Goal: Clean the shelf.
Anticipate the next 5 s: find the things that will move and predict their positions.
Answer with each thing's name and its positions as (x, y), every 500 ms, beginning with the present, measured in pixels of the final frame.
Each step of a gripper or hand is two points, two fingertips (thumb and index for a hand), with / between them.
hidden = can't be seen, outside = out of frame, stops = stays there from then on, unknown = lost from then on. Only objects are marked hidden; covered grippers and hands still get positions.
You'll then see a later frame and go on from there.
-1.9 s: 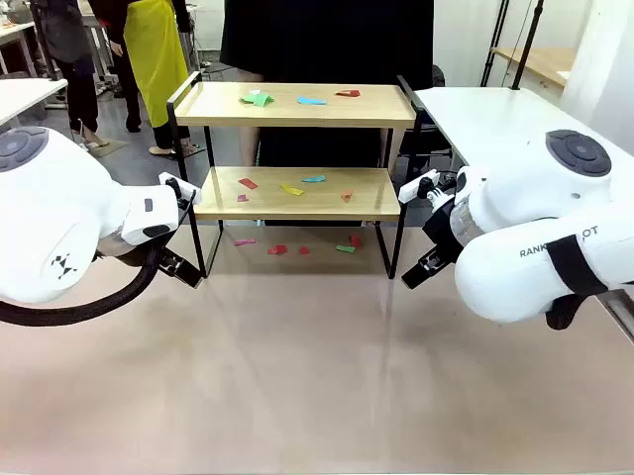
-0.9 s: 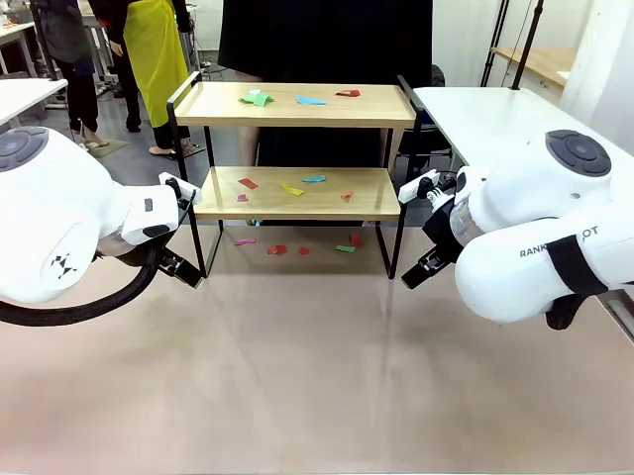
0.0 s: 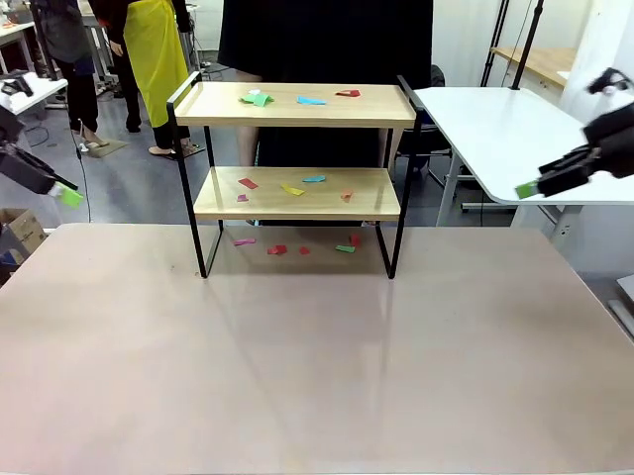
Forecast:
turquoise microfiber duster: hidden hidden hidden hidden hidden hidden hidden hidden (217, 154) (184, 140) (166, 136)
human hand on the left: outside outside outside outside outside outside outside outside (203, 163)/(191, 170) (172, 135)/(158, 142) (153, 126)/(138, 132)
robot's left gripper: (79, 206)/(77, 194) (59, 201)/(67, 190) (52, 196)/(62, 186) (45, 188)/(58, 176) (54, 181)/(68, 167) (53, 182)/(68, 168) (54, 182)/(69, 167) (49, 170)/(64, 155) stops
robot's right gripper: (543, 176)/(520, 193) (569, 183)/(556, 206) (579, 166)/(571, 184) (585, 157)/(582, 170) stops

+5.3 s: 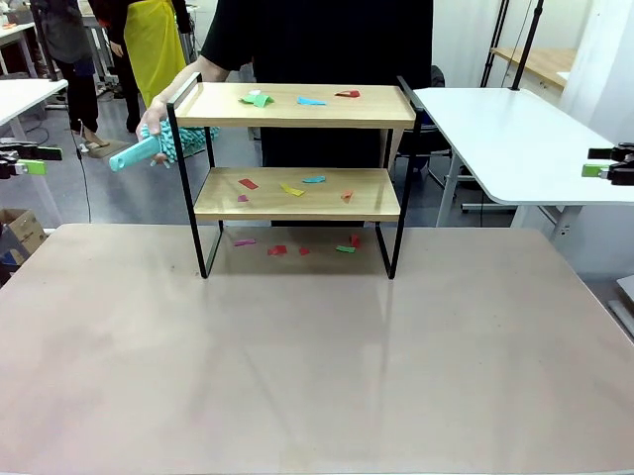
turquoise microfiber duster: (170, 142) (170, 142) (165, 134) (160, 129) (160, 129) (160, 130) (160, 130) stops
human hand on the left: (156, 135)/(141, 142) (156, 136)/(140, 142) (152, 130)/(136, 137) (148, 126)/(132, 133) (146, 126)/(131, 134) (146, 127)/(131, 136) (146, 127)/(131, 136) (148, 128)/(132, 137) stops
robot's left gripper: (49, 171)/(64, 156) (49, 171)/(64, 156) (23, 133)/(34, 120) (2, 81)/(1, 71) (54, 59)/(31, 43) (82, 78)/(52, 60) (89, 112)/(49, 97) (121, 151)/(75, 138) (150, 156)/(106, 144) (141, 167)/(129, 164) (135, 163)/(133, 163)

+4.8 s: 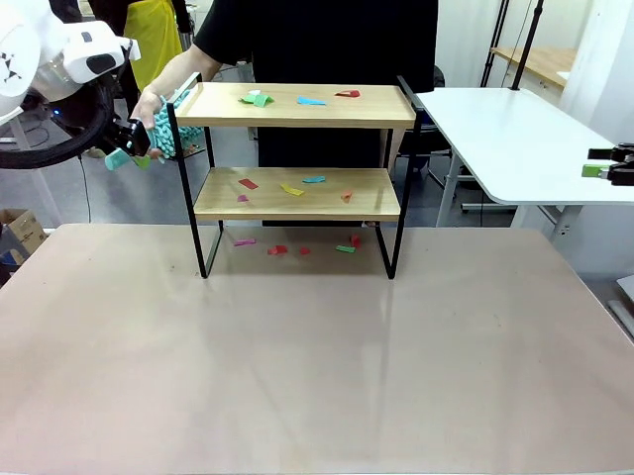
turquoise microfiber duster: (161, 131) (166, 137) (167, 139) (164, 140) (162, 138) (153, 128) (108, 119) (76, 153) (68, 229) (71, 272) (71, 279)
human hand on the left: (150, 128)/(134, 137) (157, 129)/(140, 134) outside (205, 174)/(193, 180) outside outside outside outside outside outside outside
robot's left gripper: (143, 165)/(123, 159) (137, 165)/(130, 164) (134, 165)/(127, 163) (133, 168)/(126, 166) (134, 168)/(127, 166) (122, 159)/(115, 158) outside outside outside outside outside

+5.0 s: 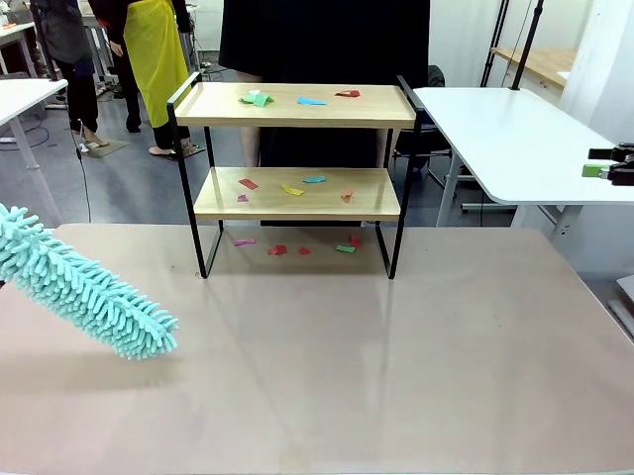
turquoise microfiber duster: (71, 279) (71, 279) (71, 279) (71, 279) (71, 279) (114, 258) (198, 256) (260, 259) (278, 265) (294, 271) (310, 264)
human hand on the right: outside outside outside (288, 223)/(290, 236) (288, 223)/(290, 236) (288, 223)/(290, 236) (344, 202)/(350, 210) (385, 186)/(395, 191) outside outside outside
robot's left gripper: outside outside outside outside outside outside (54, 226)/(58, 219) (133, 268)/(134, 262) (141, 271)/(141, 265) (190, 298)/(189, 291) (228, 296)/(224, 291)

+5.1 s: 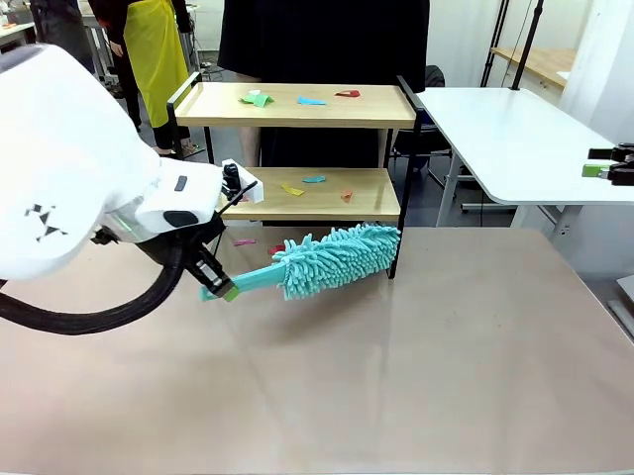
turquoise microfiber duster: (313, 262) (326, 258) (339, 253) (336, 251) (333, 249) (328, 247) (329, 245) (342, 243) (352, 249) (359, 262) (359, 264)
robot's left gripper: (235, 296)/(231, 291) (258, 301)/(253, 298) (292, 296)/(286, 294) (310, 293)/(304, 291) (306, 294)/(300, 292) (301, 283)/(294, 282) (313, 287)/(306, 287) (339, 289)/(332, 289) (353, 291)/(346, 291) (361, 313)/(354, 313) (363, 317)/(356, 317)

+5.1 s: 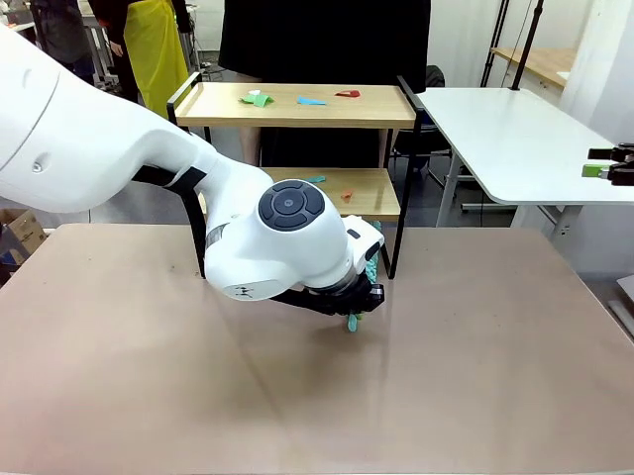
turquoise microfiber duster: (359, 264) (333, 260) (299, 255) (255, 250) (232, 248) (230, 248) (226, 248) (265, 255) (283, 257) (285, 257) (280, 269)
robot's left gripper: (362, 317)/(355, 317) (346, 310)/(339, 310) (309, 307)/(303, 307) (251, 301)/(244, 301) (207, 292)/(199, 290) (207, 292)/(200, 290) (217, 290)/(210, 288) (216, 298)/(210, 294) (223, 289)/(218, 285) (214, 290)/(211, 287) (167, 293)/(167, 289)

